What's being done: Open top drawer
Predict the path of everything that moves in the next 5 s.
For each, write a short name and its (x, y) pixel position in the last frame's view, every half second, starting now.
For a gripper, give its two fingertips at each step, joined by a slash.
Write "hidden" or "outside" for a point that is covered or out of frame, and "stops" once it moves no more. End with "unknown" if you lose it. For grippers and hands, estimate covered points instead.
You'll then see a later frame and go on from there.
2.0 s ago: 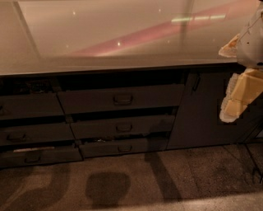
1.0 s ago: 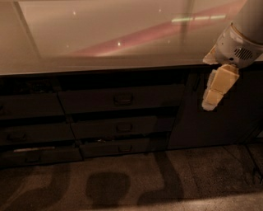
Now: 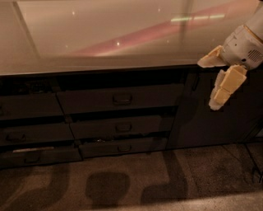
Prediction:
robot gripper with yellow fingers: (199, 63)/(213, 108) (189, 59)/(208, 102) (185, 53)/(198, 96) (184, 54)/(196, 97) (183, 54)/(193, 97) (186, 54)/(194, 98) (194, 51)/(200, 101) (191, 61)/(197, 112) (189, 67)/(194, 117) (188, 71)/(190, 118) (187, 73)/(188, 119)

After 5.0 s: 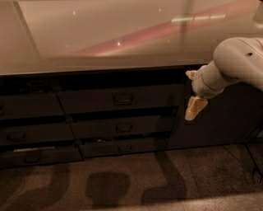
robot gripper with yellow fingers: (187, 73)/(188, 119) (168, 76)/(173, 120) (155, 80)/(165, 122) (152, 80)/(165, 120) (155, 77)/(169, 117) (157, 76)/(167, 116) (156, 73)/(165, 113) (157, 78)/(168, 116) (158, 80)/(169, 117) stops

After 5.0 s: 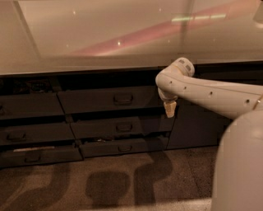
robot gripper with yellow fingers: (158, 81)/(170, 117) (158, 79)/(170, 113) (159, 81)/(172, 114) (160, 85)/(172, 113) (162, 90)/(169, 105) (165, 95)/(167, 99) (165, 95)/(167, 99) (165, 95)/(167, 99) (166, 96)/(168, 100) stops

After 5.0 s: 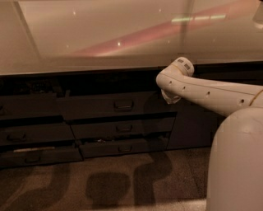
dark grey drawer: (121, 102) (121, 103) (121, 104) (121, 104) (121, 105) (121, 106) (122, 106) (122, 107) stops
robot gripper with yellow fingers: (168, 97)/(170, 100) (169, 99)/(171, 102) (170, 101)/(172, 104) (170, 102)/(172, 105) (170, 102)/(172, 105) (171, 104)/(173, 107) (172, 105)/(174, 108) (172, 106)/(174, 109) (173, 107)/(175, 110) stops

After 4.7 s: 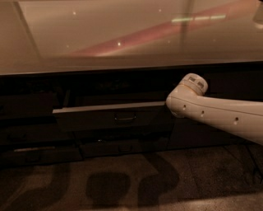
robot gripper with yellow fingers: (174, 109)/(176, 112) (173, 108)/(175, 111) (172, 107)/(174, 110) (171, 102)/(172, 105) (167, 90)/(168, 93) (166, 80)/(166, 83) (166, 82)/(166, 84) (166, 87)/(166, 90) (166, 93)/(167, 95) (166, 94)/(167, 97) (165, 92)/(166, 95)

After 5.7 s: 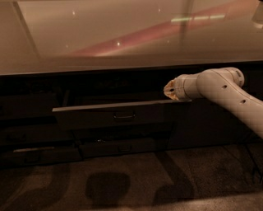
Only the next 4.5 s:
dark grey drawer: (122, 108) (122, 108) (122, 108) (122, 108) (122, 108) (122, 111) (122, 113) (123, 116) (124, 123) (125, 129)
robot gripper with yellow fingers: (164, 89)/(164, 92) (165, 90)/(165, 93) (165, 91)/(166, 94) (166, 92)/(167, 95) (168, 95)/(169, 98) (168, 96)/(169, 99) (168, 100)/(170, 103) (168, 97)/(173, 111) (168, 93)/(178, 123) (170, 96)/(181, 134)

